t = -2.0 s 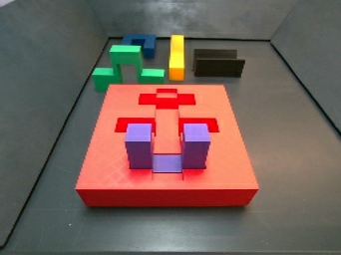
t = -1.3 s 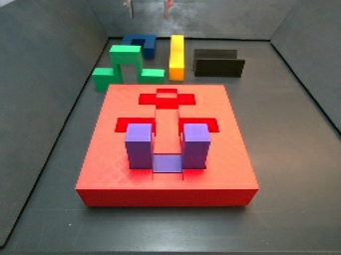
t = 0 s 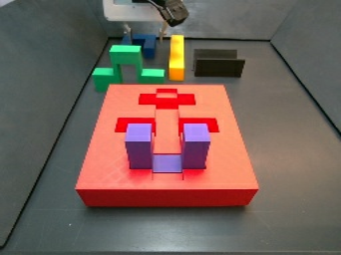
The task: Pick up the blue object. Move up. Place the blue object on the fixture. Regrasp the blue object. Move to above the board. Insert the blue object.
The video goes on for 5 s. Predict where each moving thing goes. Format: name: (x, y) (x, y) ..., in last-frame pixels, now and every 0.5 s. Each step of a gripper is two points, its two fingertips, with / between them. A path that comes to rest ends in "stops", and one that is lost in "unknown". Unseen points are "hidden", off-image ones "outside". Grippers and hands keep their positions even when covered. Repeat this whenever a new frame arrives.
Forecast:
blue U-shaped block: (139, 46) (139, 46) (139, 46) (139, 46) (139, 46) (139, 46) (138, 46) (137, 45) (136, 44) (136, 38) (136, 26)
gripper: (160, 44)/(133, 44) (164, 49)/(137, 48) (163, 51)/(136, 49) (162, 52)/(135, 50) (162, 53)/(135, 51) (162, 55)/(135, 54) (154, 56)/(142, 55) (155, 56)/(143, 56) (154, 54)/(141, 54) (154, 44)/(141, 43) (154, 36)/(140, 36)

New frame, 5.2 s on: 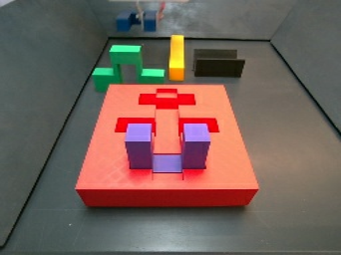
blue U-shaped block: (136, 21) hidden hidden (176, 1) (186, 3) (198, 11) (208, 19) (216, 30) (221, 40) (224, 47) (224, 49)
gripper: (157, 29)/(143, 28) outside outside outside outside (223, 3)/(205, 5) (232, 16)/(215, 18) (240, 27)/(223, 28) (246, 40)/(230, 40) (252, 45)/(236, 46) (251, 48)/(235, 48)

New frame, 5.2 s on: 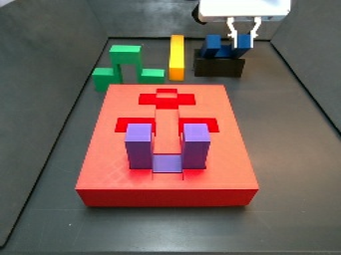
gripper: (250, 48)/(235, 49) (247, 53)/(232, 53) (257, 53)/(223, 54) (264, 46)/(230, 46) (267, 39)/(233, 37) (272, 27)/(237, 25) (276, 27)/(239, 26) (266, 28)/(227, 24) (269, 33)/(230, 30) (265, 31)/(227, 30) (261, 35)/(224, 39)

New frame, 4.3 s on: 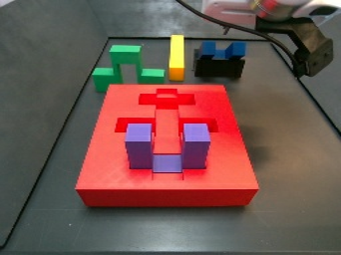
blue U-shaped block: (221, 54) (221, 54) (221, 54) (221, 54) (221, 54) (221, 54) (221, 54) (222, 53) (225, 51) (226, 50) (226, 44)
gripper: (264, 33)/(226, 31) (263, 32)/(226, 35) (256, 44)/(221, 47) (255, 52)/(221, 53) (255, 50)/(222, 49) (252, 53)/(220, 53) (252, 54)/(220, 53) (252, 54)/(220, 53) (243, 55)/(229, 54) stops

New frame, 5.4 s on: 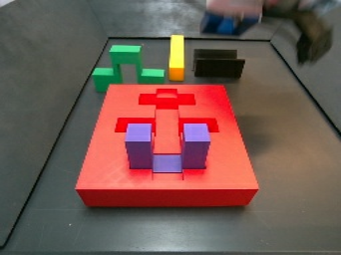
blue U-shaped block: (231, 20) hidden hidden hidden hidden hidden (148, 0) (160, 17) (171, 35) (177, 55) (174, 64)
gripper: (251, 27)/(235, 26) outside outside outside outside outside outside outside (210, 22)/(185, 25) (212, 44)/(188, 46) (207, 55)/(184, 57)

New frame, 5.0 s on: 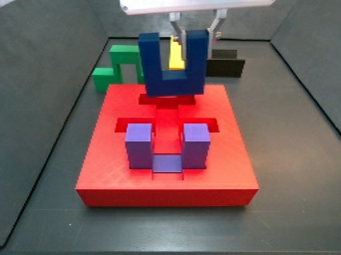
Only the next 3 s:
blue U-shaped block: (174, 64) (168, 71) (166, 76) (165, 80) (166, 84) (166, 90) (166, 95)
gripper: (207, 55)/(184, 57) (201, 61)/(179, 62) (198, 69)/(176, 70) (197, 72)/(175, 72) (197, 77)/(175, 77) (196, 84)/(175, 84) (196, 89)/(176, 89)

